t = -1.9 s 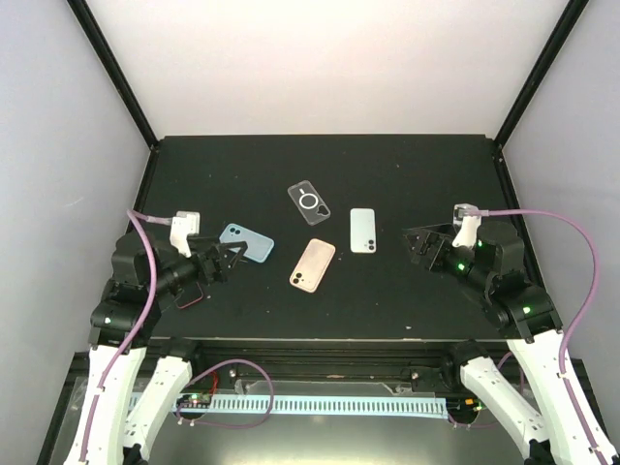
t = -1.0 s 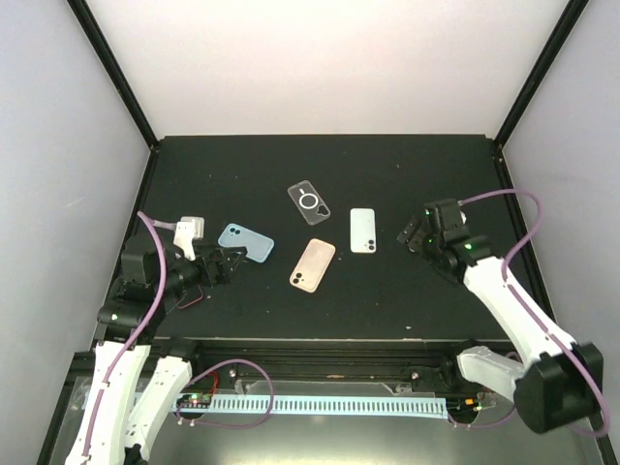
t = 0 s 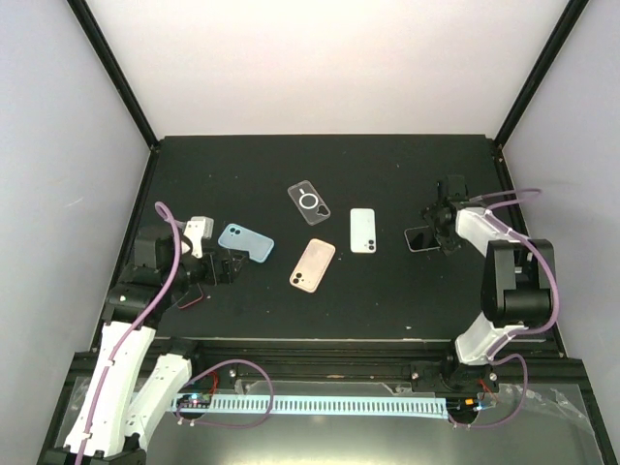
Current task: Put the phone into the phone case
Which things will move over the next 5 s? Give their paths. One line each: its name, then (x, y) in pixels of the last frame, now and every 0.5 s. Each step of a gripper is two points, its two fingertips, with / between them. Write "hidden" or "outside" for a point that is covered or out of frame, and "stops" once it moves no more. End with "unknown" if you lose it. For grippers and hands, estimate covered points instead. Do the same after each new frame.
phone with black screen and lilac frame: (431, 237) (431, 237) (432, 238) (432, 240) (432, 241) (432, 242) (435, 248) (439, 258) (421, 263) (400, 268) (380, 271)
robot's left gripper: (218, 251)/(247, 254) (217, 252)/(247, 255) (216, 253)/(246, 255) (216, 254)/(247, 256) (217, 254)/(247, 256) (220, 255)/(249, 256) (242, 260)/(265, 260) (265, 263)/(286, 263) (284, 261)/(298, 261) (291, 264)/(303, 264) (298, 268)/(303, 268)
robot's right gripper: (430, 218)/(447, 246) (432, 214)/(444, 244) (426, 220)/(436, 249) (425, 224)/(435, 252) (425, 227)/(435, 255) (426, 231)/(435, 260) (427, 234)/(436, 258) (430, 249)/(444, 271) (409, 256)/(430, 273) (385, 266)/(410, 275) (365, 269)/(390, 275)

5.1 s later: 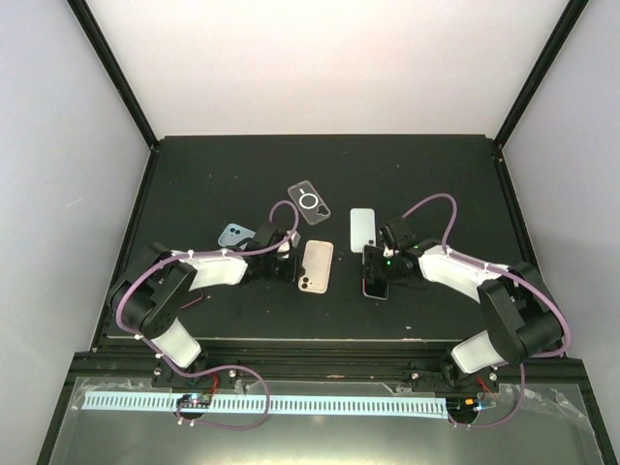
phone with black screen and lilac frame: (375, 272) (363, 277) (349, 277) (327, 270) (319, 275) (320, 277) (325, 279) (325, 280) (324, 280) (322, 281) (317, 281)
pink phone case: (316, 266) (320, 279) (321, 284) (321, 284) (321, 284) (321, 283) (325, 284) (325, 284) (325, 284) (324, 284) (319, 283)
robot's left gripper: (301, 272)/(304, 272) (304, 285)/(306, 285) (302, 295)/(311, 295) (275, 278)/(293, 274) (266, 279)/(285, 274) (270, 282)/(287, 277) (272, 283)/(288, 279) (275, 284)/(288, 280) (288, 283)/(299, 281) (294, 291)/(301, 290) (301, 290)/(305, 290)
robot's right gripper: (362, 272)/(386, 277) (351, 276)/(375, 281) (336, 277)/(358, 283) (315, 268)/(337, 278) (305, 274)/(327, 284) (309, 276)/(332, 286) (312, 277)/(338, 288) (314, 271)/(337, 278) (337, 283)/(350, 286) (330, 284)/(339, 287) (325, 286)/(334, 289)

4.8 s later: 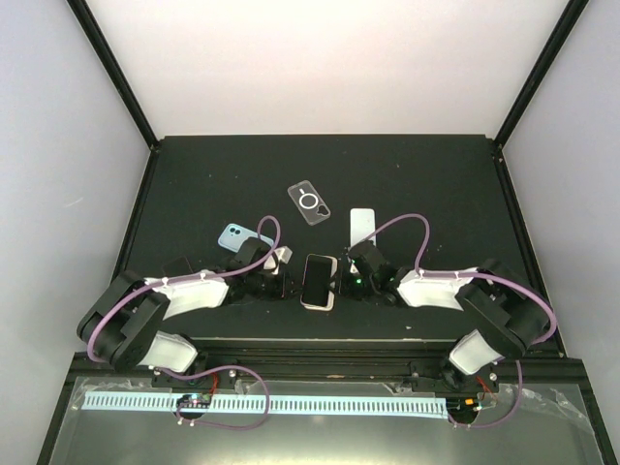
robot's left gripper: (298, 290)/(304, 290) (303, 292)/(306, 292) (302, 289)/(307, 289) (303, 276)/(308, 276) (310, 275)/(311, 275) (291, 266)/(304, 265) (291, 269)/(300, 269) (296, 268)/(298, 268) (296, 268)/(301, 268) (291, 271)/(300, 271) (294, 278)/(297, 278)
robot's right gripper: (326, 285)/(336, 287) (325, 286)/(333, 288) (326, 284)/(334, 287) (326, 277)/(334, 280) (319, 275)/(327, 277) (321, 276)/(328, 278) (317, 272)/(326, 273) (317, 270)/(325, 271) (316, 266)/(325, 267) (315, 273)/(326, 275) (313, 273)/(323, 277)

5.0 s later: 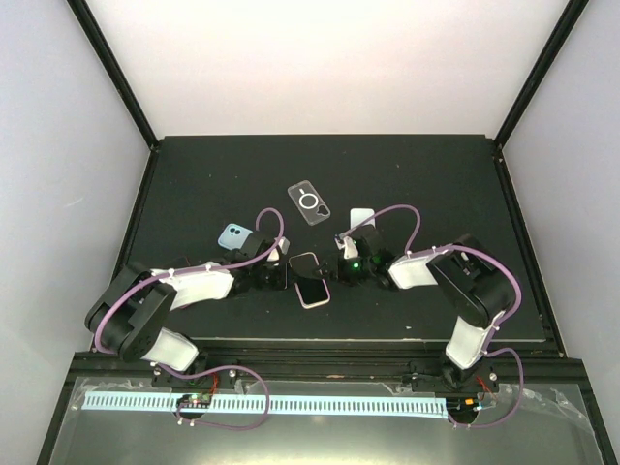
phone with black screen and lilac frame: (309, 280) (304, 281) (299, 280) (301, 281) (296, 274) (290, 264) (291, 263) (290, 267) (288, 268) (287, 266) (286, 262)
pink phone case: (309, 280) (305, 281) (300, 280) (302, 281) (296, 274) (290, 264) (291, 264) (290, 268) (288, 269) (287, 266) (286, 262)
robot's left gripper: (294, 278)/(297, 278) (289, 281)/(292, 281) (288, 284)/(291, 284) (288, 287)/(292, 287) (265, 264)/(279, 261) (262, 251)/(268, 252) (263, 247)/(263, 248) (264, 247)/(265, 249) (265, 250)/(265, 250) stops
robot's right gripper: (313, 273)/(323, 277) (309, 270)/(318, 276) (304, 269)/(311, 275) (306, 279)/(310, 280) (302, 273)/(305, 275) (300, 261)/(301, 261) (302, 262)/(302, 263) (301, 265)/(300, 266) (300, 266)/(299, 268) (298, 268)/(298, 269) (295, 260)/(295, 262)

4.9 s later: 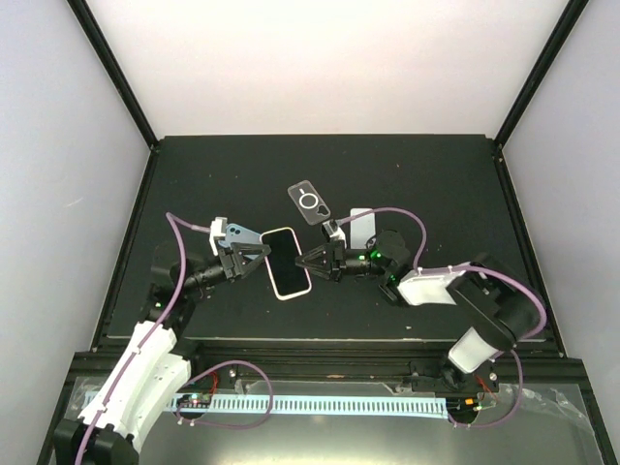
phone with black screen and lilac frame: (286, 264) (285, 252) (287, 249) (290, 250) (291, 254) (294, 264) (297, 269) (298, 270) (308, 275) (315, 274) (317, 274)
pink phone case: (286, 264) (285, 253) (287, 250) (290, 251) (291, 255) (294, 264) (297, 270) (298, 271) (308, 275) (315, 274) (317, 275)
robot's left gripper: (267, 253)/(269, 248) (270, 264)/(273, 257) (272, 268)/(274, 263) (276, 270)/(277, 269) (276, 272)/(280, 268) (272, 254)/(279, 250) (277, 248)/(278, 248) (277, 249)/(278, 248) (263, 248)/(278, 244) (252, 256)/(275, 251) (251, 258)/(275, 254)
robot's right gripper: (296, 261)/(296, 263) (296, 251)/(295, 253) (297, 248)/(297, 251) (298, 250)/(299, 253) (300, 253)/(301, 256) (304, 264)/(305, 266) (306, 269)/(307, 271) (308, 270)/(309, 272) (316, 274)/(318, 276) (322, 273)/(325, 275) (322, 273)/(326, 276)

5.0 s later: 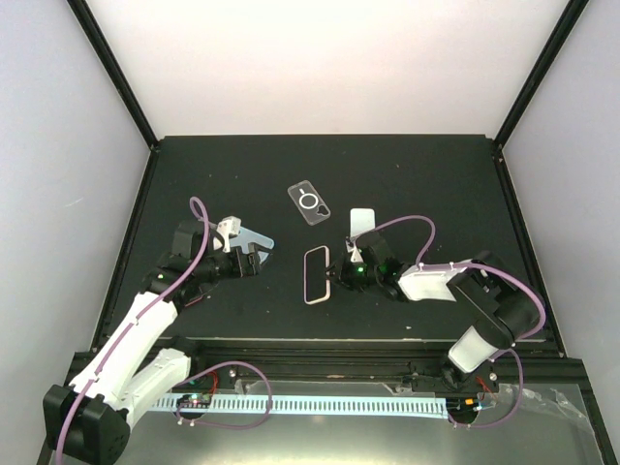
light blue phone case: (246, 243) (246, 243) (246, 243) (246, 243) (246, 243) (248, 241) (255, 238) (262, 246) (266, 251) stops
robot's left gripper: (251, 258)/(275, 254) (247, 259)/(272, 253) (240, 264)/(263, 253) (239, 264)/(251, 253) (240, 258)/(248, 250) (245, 254)/(250, 249) (250, 252)/(250, 252) (258, 265)/(258, 265) (254, 273)/(264, 269) (251, 261)/(269, 255) (250, 248)/(268, 243)
robot's right gripper: (322, 273)/(326, 276) (324, 269)/(339, 275) (334, 237)/(364, 240) (339, 237)/(371, 239) (341, 240)/(372, 242) (342, 240)/(373, 241) (345, 239)/(377, 241) (345, 240)/(378, 241) (350, 240)/(383, 241) (353, 240)/(379, 240) (351, 244)/(376, 242)

